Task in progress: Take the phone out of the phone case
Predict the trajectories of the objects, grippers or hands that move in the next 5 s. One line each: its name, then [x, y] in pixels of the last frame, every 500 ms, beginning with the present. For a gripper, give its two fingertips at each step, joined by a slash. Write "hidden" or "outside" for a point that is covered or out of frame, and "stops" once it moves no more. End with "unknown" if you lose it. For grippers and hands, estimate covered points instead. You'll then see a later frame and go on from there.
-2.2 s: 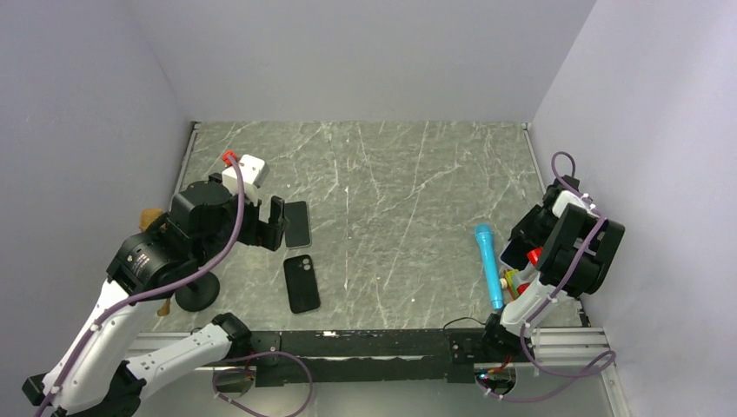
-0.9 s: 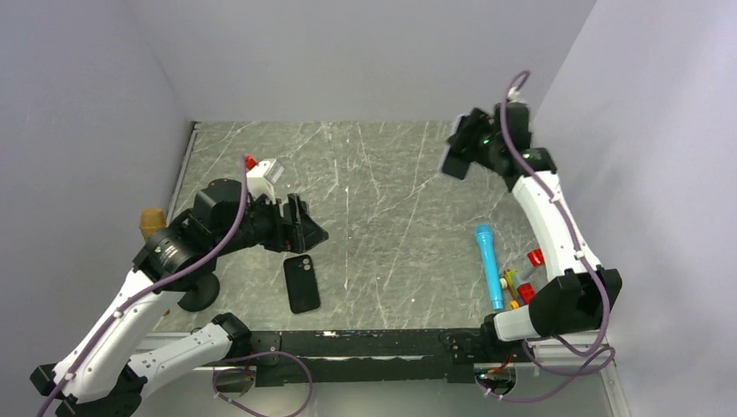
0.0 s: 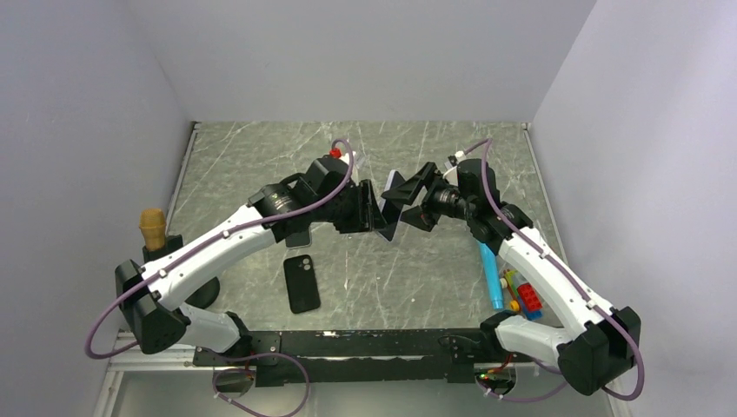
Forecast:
robot's left gripper: [373, 228]/[387, 227] [385, 223]/[387, 223] [381, 221]/[382, 221] [386, 219]/[386, 219] [376, 219]/[381, 217] [370, 222]/[373, 221] [375, 223]/[375, 223] [370, 235]/[370, 235] [365, 226]/[368, 232] [360, 226]/[365, 225] [354, 225]/[360, 225]
robot's right gripper: [385, 196]/[396, 214] [386, 192]/[401, 210] [408, 193]/[414, 201] [405, 187]/[405, 192] [403, 186]/[403, 188] [403, 184]/[402, 186] [404, 186]/[403, 187] [400, 191]/[399, 192] [394, 197]/[393, 198] [399, 188]/[399, 189] [400, 188]/[400, 190]

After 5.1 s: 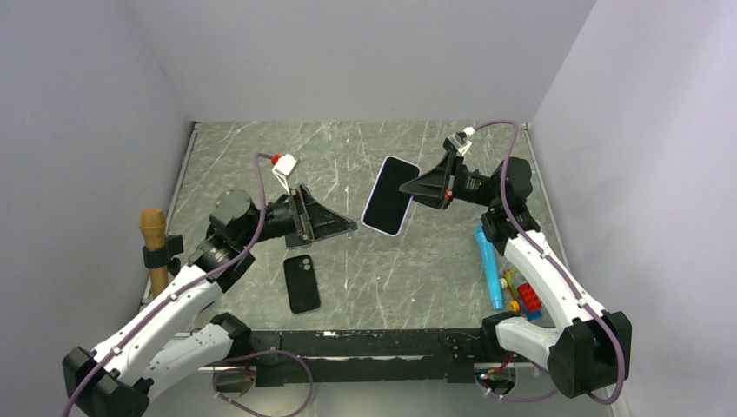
dark-screened smartphone: [390, 196] [390, 196] [389, 192] [389, 188] [388, 185] [387, 182] [387, 177] [388, 166] [388, 159] [383, 163] [378, 167]
lavender phone case: [390, 196] [390, 196] [389, 192] [389, 188] [388, 185] [387, 182] [387, 177] [388, 166] [388, 159] [383, 163] [378, 167]
robot's left gripper: [353, 222]/[356, 223] [364, 220]/[366, 220] [367, 222]/[368, 222] [366, 219]/[366, 219] [369, 217]/[370, 216] [351, 207]/[353, 209] [358, 202]/[361, 201] [364, 191]/[364, 191] [363, 186]/[363, 186] [361, 191]/[361, 191] [358, 198]/[358, 198]
robot's right gripper: [400, 188]/[400, 189] [399, 188]/[398, 189] [397, 185]/[397, 187] [398, 178]/[397, 179] [396, 186]/[395, 187] [395, 174]/[395, 175] [393, 171]/[393, 172] [395, 159]/[394, 160] [397, 153]/[395, 154] [391, 155]/[390, 156] [383, 159]/[382, 160]

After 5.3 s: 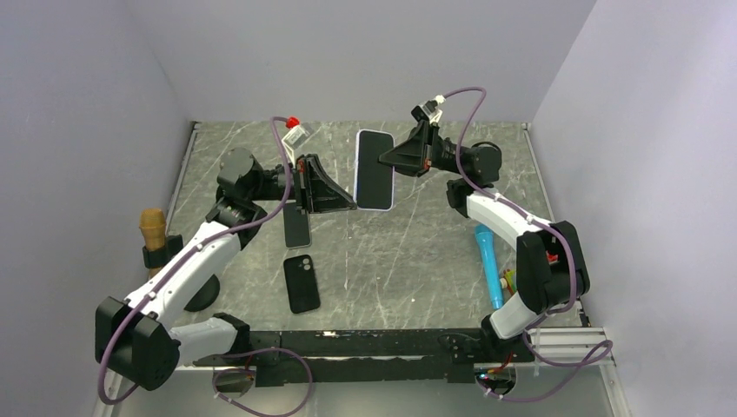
dark-screened smartphone: [374, 169] [372, 167] [370, 168] [366, 156] [365, 152] [375, 158] [372, 162] [373, 161] [372, 159] [371, 156] [370, 153]
lavender phone case: [374, 169] [372, 167] [370, 169] [366, 157] [364, 154] [374, 159] [372, 163] [372, 162] [371, 160] stops
robot's left gripper: [356, 203]/[356, 203] [356, 200]/[356, 200] [364, 202]/[365, 202] [351, 188]/[351, 188] [338, 183]/[346, 182] [346, 187]/[351, 177] [362, 180]/[365, 166] [364, 191]/[368, 176] [364, 193]/[370, 177] [366, 185]/[368, 180] [366, 171]/[366, 171]
robot's right gripper: [378, 159]/[376, 161] [373, 154]/[372, 156] [364, 153]/[363, 156] [368, 142]/[366, 144] [362, 142]/[361, 145] [376, 144]/[375, 147] [374, 148]/[373, 151] [374, 148]/[373, 151] [372, 149]/[371, 152] [373, 154]/[372, 157] [384, 154]/[381, 170]

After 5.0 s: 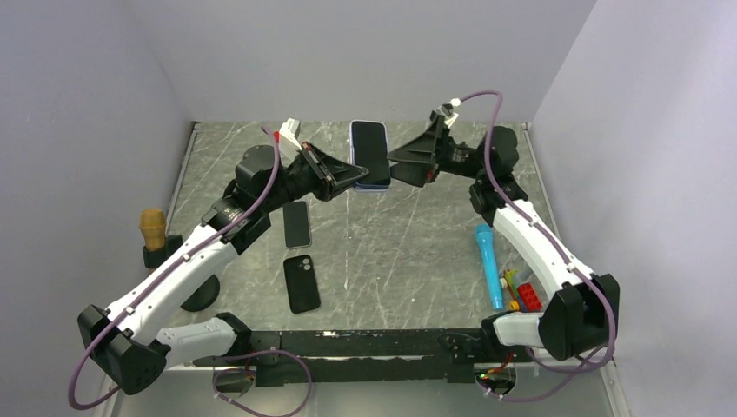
dark-screened smartphone: [370, 153] [357, 142] [356, 144] [354, 146] [351, 146] [348, 153] [347, 200] [334, 223] [336, 212] [335, 217] [334, 224]
lavender phone case: [370, 155] [356, 144] [355, 146] [352, 149] [349, 148] [355, 152] [397, 185] [395, 241] [383, 252] [364, 269] [349, 280]
robot's left gripper: [366, 170]/[366, 170] [354, 159]/[354, 159] [353, 160]/[353, 160] [352, 164]/[352, 164] [349, 163]/[349, 163] [351, 173]/[351, 173] [343, 222]/[343, 222] [332, 233]/[332, 233] [334, 224]/[334, 224] [330, 229]/[332, 228] [314, 242]/[325, 234]
robot's right gripper: [388, 154]/[385, 170] [393, 176]/[392, 182] [379, 178]/[377, 183] [370, 180]/[369, 183] [360, 173]/[359, 174] [358, 173]/[359, 173] [411, 201]/[413, 202] [406, 263]/[407, 264] [396, 266]/[397, 266] [372, 285]/[373, 286] [358, 298]/[359, 299]

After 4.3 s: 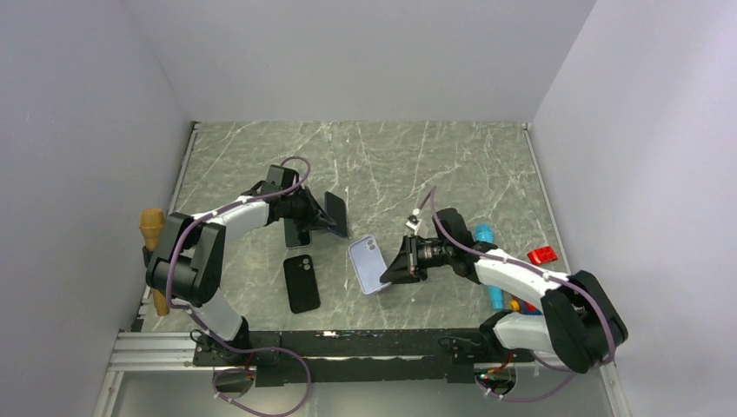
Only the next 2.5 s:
lavender phone case: [370, 264] [355, 275] [345, 283] stops
robot's left gripper: [333, 225]/[334, 225] [319, 244]/[328, 237] [308, 224]/[324, 214] [313, 221]/[340, 208] [264, 174]/[296, 166] [170, 136]/[208, 129]
robot's right gripper: [381, 280]/[382, 281] [362, 295]/[363, 296] [357, 298]/[359, 299] [342, 296]/[364, 297] [378, 258]/[410, 250] [448, 155]/[490, 159]

